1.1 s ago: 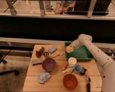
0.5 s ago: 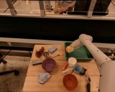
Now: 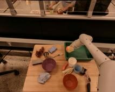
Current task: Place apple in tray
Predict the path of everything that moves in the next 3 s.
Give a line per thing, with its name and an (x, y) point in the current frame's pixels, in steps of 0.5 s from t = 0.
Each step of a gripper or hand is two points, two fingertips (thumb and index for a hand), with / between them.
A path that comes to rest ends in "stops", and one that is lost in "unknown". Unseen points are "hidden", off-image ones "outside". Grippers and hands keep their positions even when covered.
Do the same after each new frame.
human hand on the left: (52, 9)/(50, 10) (53, 8)/(52, 9) (55, 9)/(54, 11) (54, 9)/(52, 10) (49, 10)/(47, 11) (49, 10)/(47, 12) (52, 7)/(51, 9)
human hand on the right: (59, 10)/(59, 12) (58, 12)/(57, 13) (57, 11)/(56, 13) (58, 9)/(58, 11) (59, 7)/(59, 9) stops
robot's right gripper: (69, 49)/(69, 48) (69, 49)/(69, 48) (69, 49)/(70, 48) (69, 49)/(69, 48) (69, 50)/(70, 47) (68, 52)/(71, 45) (68, 52)/(71, 44)

